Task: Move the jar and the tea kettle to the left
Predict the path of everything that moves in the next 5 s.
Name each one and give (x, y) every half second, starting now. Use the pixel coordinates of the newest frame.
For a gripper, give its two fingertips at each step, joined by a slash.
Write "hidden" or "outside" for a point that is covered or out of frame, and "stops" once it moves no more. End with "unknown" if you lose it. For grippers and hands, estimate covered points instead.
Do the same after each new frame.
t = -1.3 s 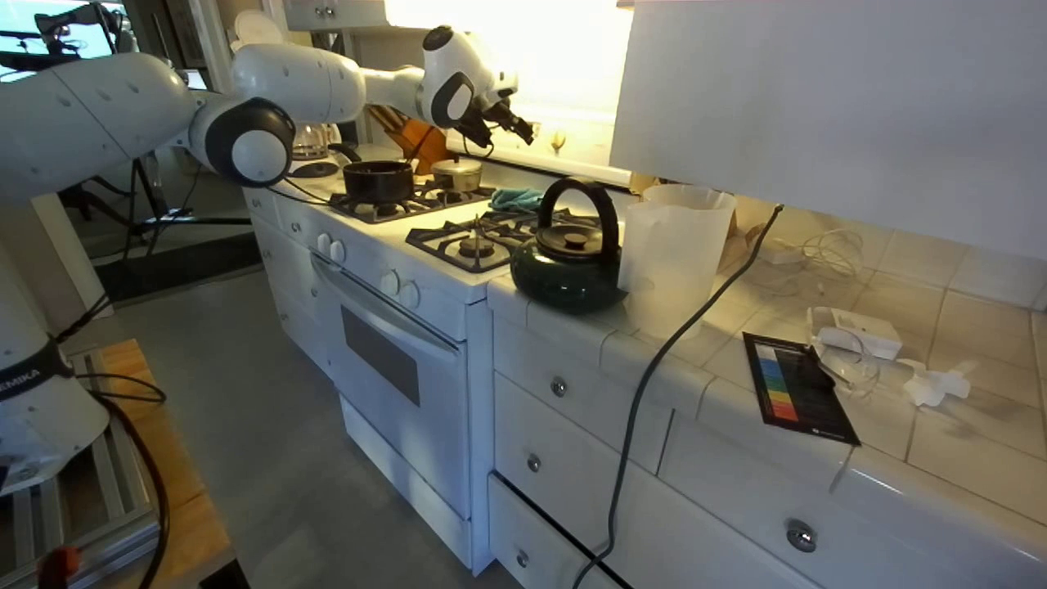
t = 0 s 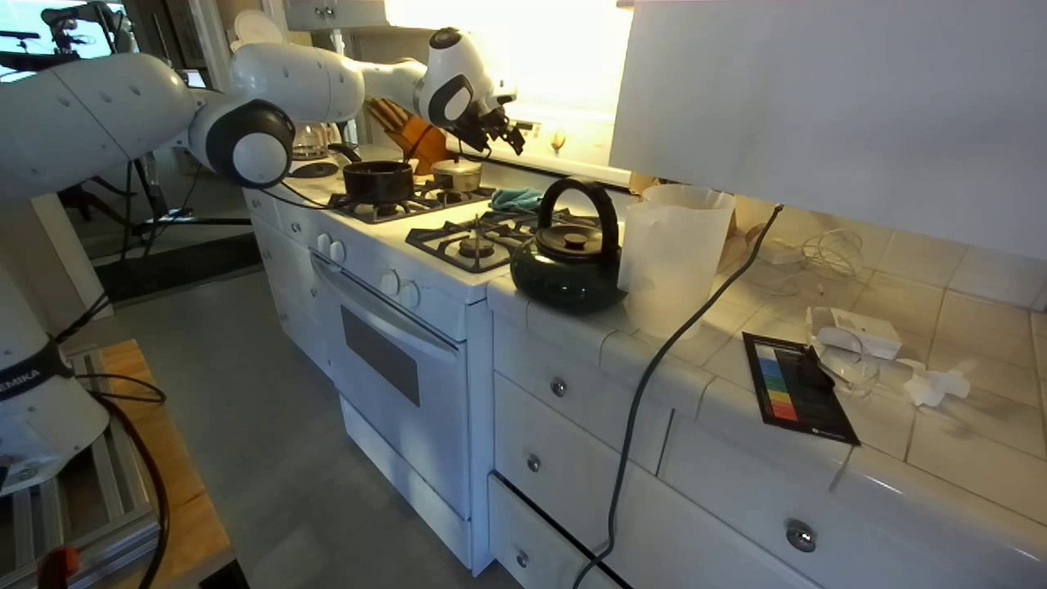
gripper: (520, 152)/(497, 139) (478, 138)/(452, 129) (438, 120)/(409, 114) (426, 121)/(396, 118) (341, 107)/(310, 108) (300, 70)/(270, 79) (305, 49)/(277, 61) (299, 46)/(273, 61) (265, 37)/(243, 58) (266, 74)/(242, 87) (254, 83)/(228, 95)

